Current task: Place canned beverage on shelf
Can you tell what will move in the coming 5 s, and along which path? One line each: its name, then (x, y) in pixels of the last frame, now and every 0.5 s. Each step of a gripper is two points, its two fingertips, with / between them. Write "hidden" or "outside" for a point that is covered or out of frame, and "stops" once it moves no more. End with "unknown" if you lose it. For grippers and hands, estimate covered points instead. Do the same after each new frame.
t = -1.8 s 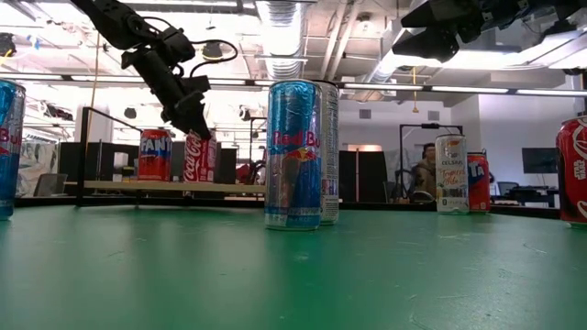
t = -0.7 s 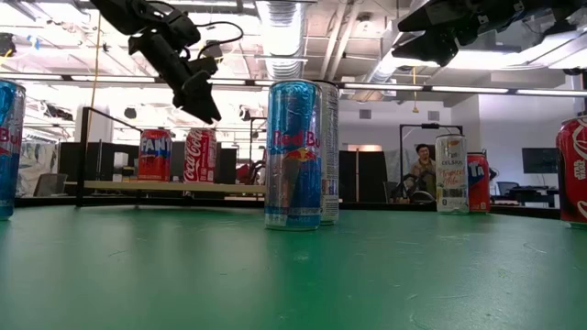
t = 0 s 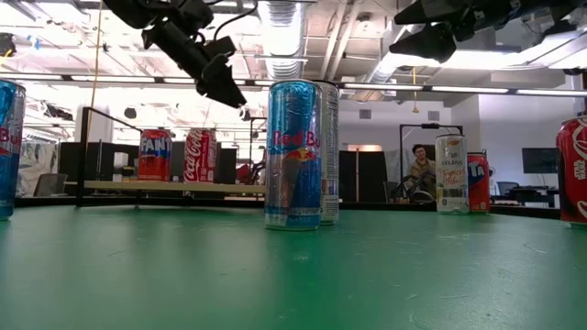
robot's left gripper: (240, 106)/(246, 103) (245, 104)/(251, 99) (239, 108)/(239, 108) (252, 96)/(252, 96) (232, 120)/(232, 120) (228, 140)/(228, 140) (218, 144)/(218, 144) (224, 141)/(224, 141) (245, 74)/(245, 74) (197, 34)/(197, 34) (162, 35)/(162, 35)
robot's right gripper: (393, 20)/(389, 50) (394, 22)/(389, 51) (391, 23)/(388, 44) (389, 21)/(388, 45) (388, 28)/(386, 47) (387, 31)/(385, 48) (387, 31)/(385, 48) (387, 31)/(385, 49) (372, 42)/(378, 59) (343, 73)/(352, 85) (338, 86)/(348, 99)

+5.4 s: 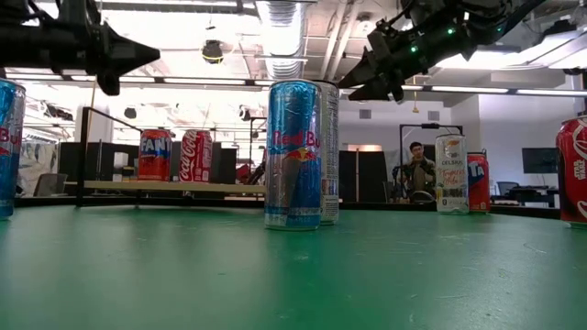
robot's left gripper: (160, 54)/(160, 54) (160, 77)/(160, 77) (155, 109)/(155, 109) (154, 115)/(154, 115) (151, 122)/(151, 122) (140, 143)/(140, 143) stops
robot's right gripper: (338, 85)/(348, 98) (338, 86)/(348, 99) (336, 92)/(347, 104) (330, 113)/(343, 123) (323, 124)/(336, 133) (312, 141)/(325, 148) (313, 142)/(326, 149) (314, 134)/(327, 139) (311, 149)/(324, 153) (312, 127)/(324, 132) (312, 146)/(326, 149)

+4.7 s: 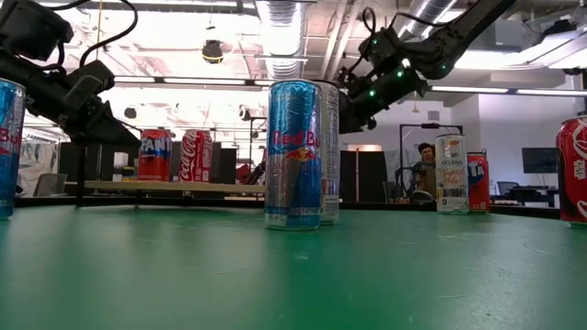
blue Red Bull can: hidden hidden hidden hidden hidden hidden (329, 114) (293, 76) (255, 124) (242, 151) (245, 155)
robot's right gripper: (313, 132)/(327, 136) (311, 148)/(325, 152) (311, 136)/(324, 140) (316, 139)/(330, 143) (313, 150)/(327, 153) (316, 151)/(328, 154) (328, 81)/(342, 83) (275, 57)/(288, 62) (236, 99)/(250, 105) (233, 127)/(247, 132) (234, 128)/(251, 134)

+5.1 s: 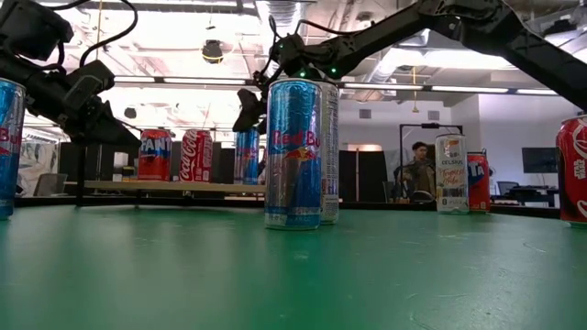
robot's right gripper: (233, 128)/(252, 134) (247, 76)/(264, 86) (289, 40)/(305, 52) (267, 81)/(284, 91) (274, 123)/(275, 124) (278, 124)/(279, 124) (277, 119)/(277, 119) (273, 103)/(273, 103) (260, 115)/(260, 115) (265, 127)/(265, 127) (262, 141)/(263, 141)

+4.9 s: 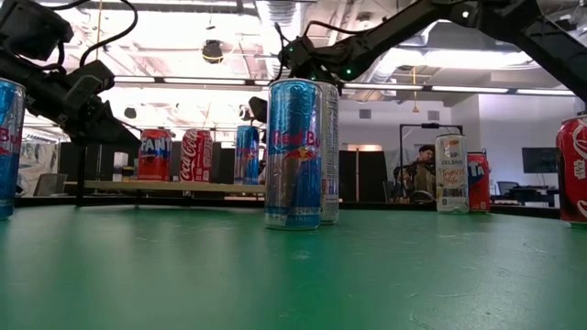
blue Red Bull can: (246, 155) (245, 155) (239, 154) (239, 154) (239, 154) (238, 154) (237, 154) (235, 154) (234, 154) (231, 153) (227, 153)
robot's right gripper: (263, 142)/(263, 142) (257, 138)/(257, 138) (259, 134)/(259, 134) (259, 119)/(259, 119) (258, 129)/(258, 129) (251, 127)/(251, 127) (252, 127)/(252, 127) (251, 126)/(252, 126) (250, 127)/(250, 127) (249, 133)/(249, 133) (246, 126)/(247, 126)

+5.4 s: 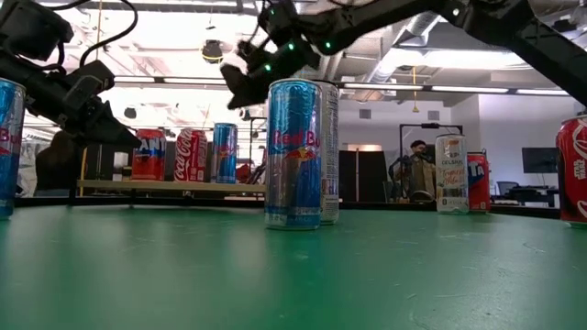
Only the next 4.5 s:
robot's right gripper: (228, 105)/(228, 105) (225, 109)/(225, 109) (219, 127)/(219, 127) (221, 132)/(221, 132) (222, 130)/(222, 130) (225, 121)/(225, 121) (328, 38)/(328, 38) (425, 84)/(426, 85) (431, 129)/(452, 128) (428, 153)/(457, 150)

